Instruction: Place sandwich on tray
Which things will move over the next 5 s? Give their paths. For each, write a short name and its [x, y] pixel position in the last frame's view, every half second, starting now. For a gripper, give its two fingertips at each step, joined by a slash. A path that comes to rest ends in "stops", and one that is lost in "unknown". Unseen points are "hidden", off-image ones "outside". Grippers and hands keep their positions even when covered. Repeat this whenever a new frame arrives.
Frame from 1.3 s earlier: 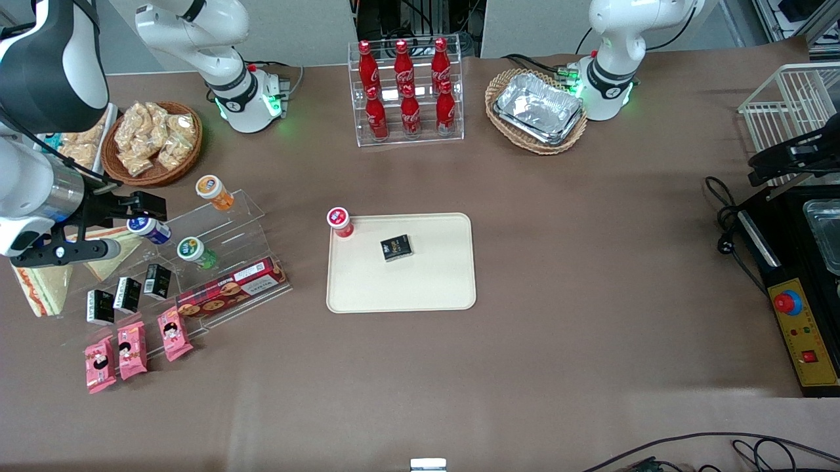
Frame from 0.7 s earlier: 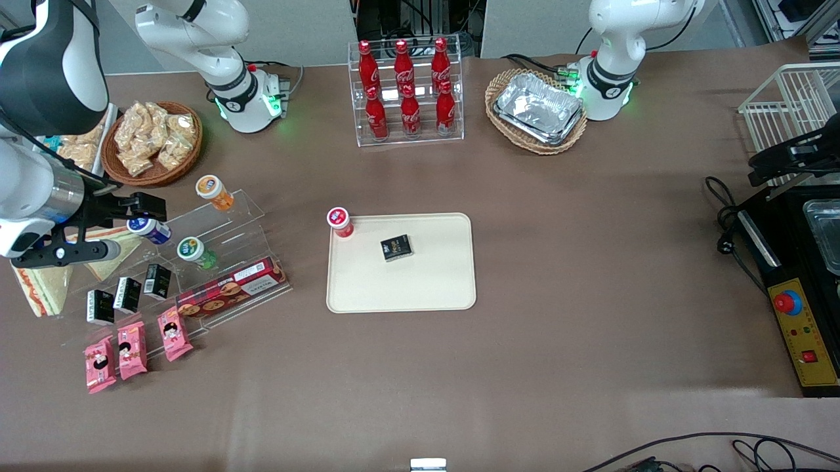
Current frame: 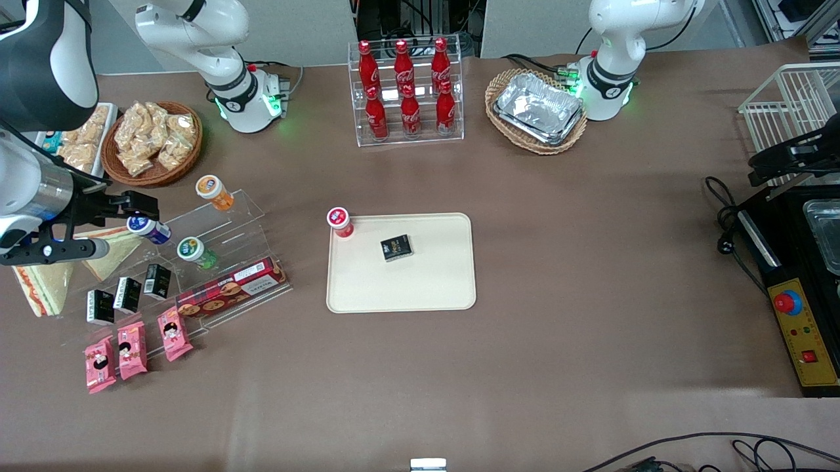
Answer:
wrapped triangular sandwich: [42, 281] [42, 281] [42, 281] [42, 281] [42, 281] [42, 281] [42, 281] [42, 281] [41, 281] [27, 284] [29, 292]
gripper: [108, 221]/[157, 215] [43, 221]/[91, 224] outside/[35, 218] outside outside outside/[7, 258] outside/[31, 267] [18, 264]/[56, 271] [32, 270]/[54, 272] [11, 275]/[36, 274] [6, 281]/[33, 273]

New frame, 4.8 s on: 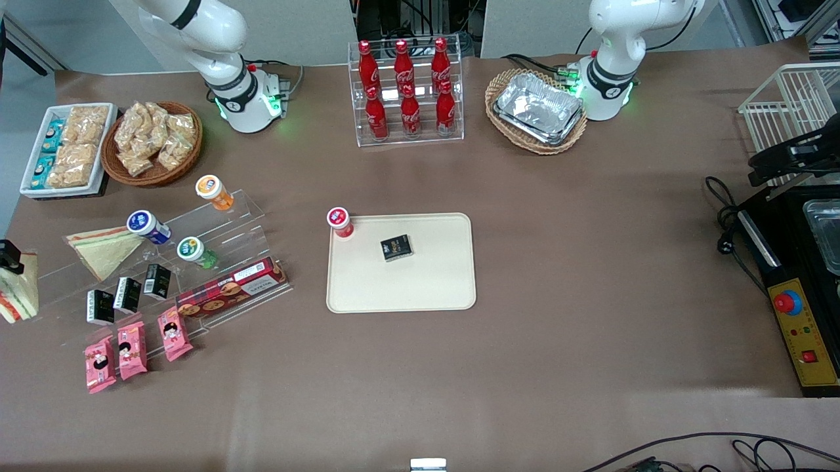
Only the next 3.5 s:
wrapped triangular sandwich: [13, 286] [99, 292] [229, 291] [330, 271] [373, 270] [386, 278] [386, 287] [386, 286]
gripper: outside/[21, 270] [59, 295]/[84, 282] [193, 297]/[211, 277] [301, 275]/[309, 254] [359, 274]/[362, 255] [375, 284]/[378, 265] [372, 297]/[376, 271] [342, 314]/[357, 277]

